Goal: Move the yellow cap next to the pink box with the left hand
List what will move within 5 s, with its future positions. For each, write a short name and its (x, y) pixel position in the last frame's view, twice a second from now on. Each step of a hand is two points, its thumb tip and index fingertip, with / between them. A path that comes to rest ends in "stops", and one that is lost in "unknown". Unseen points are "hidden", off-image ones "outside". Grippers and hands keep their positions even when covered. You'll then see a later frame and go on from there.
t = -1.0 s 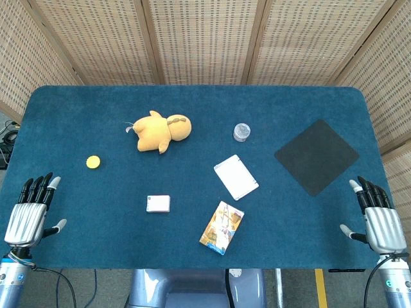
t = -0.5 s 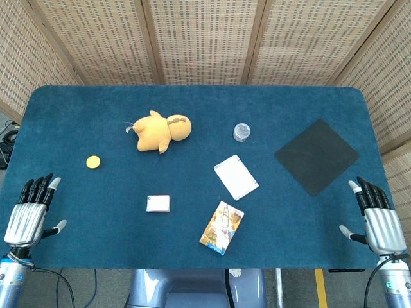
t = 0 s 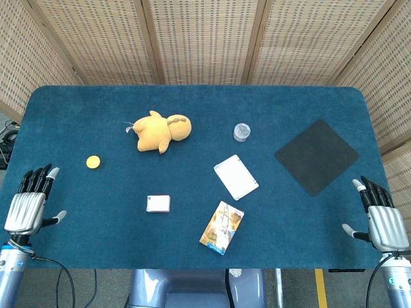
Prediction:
yellow cap: (93, 162) (93, 162) (93, 162) (93, 162) (93, 162) (93, 162) (89, 166) (89, 160) (121, 173) (136, 187) (137, 198)
left hand: (65, 212)/(58, 169) (80, 176)/(79, 138) (88, 170)/(89, 143) (92, 172)/(94, 149) (91, 172)/(92, 151) (96, 171)/(97, 154) (91, 175)/(92, 158) (91, 168)/(92, 152) (123, 182)/(126, 165) (138, 197)/(142, 179) (137, 207)/(143, 190)
right hand: (344, 225)/(354, 180) (342, 225)/(352, 181) (342, 225)/(350, 182) (343, 224)/(352, 181) (344, 223)/(354, 180) (345, 223)/(356, 179) (344, 222)/(356, 178) (344, 222)/(355, 178) (344, 223)/(356, 178) (346, 222)/(359, 177) (349, 221)/(363, 177)

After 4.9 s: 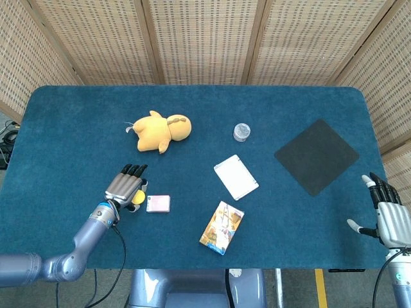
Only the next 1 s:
yellow cap: (138, 197) (132, 202) (131, 204)
left hand: (139, 206)/(145, 189) (131, 211)/(138, 193) (130, 213)/(140, 189)

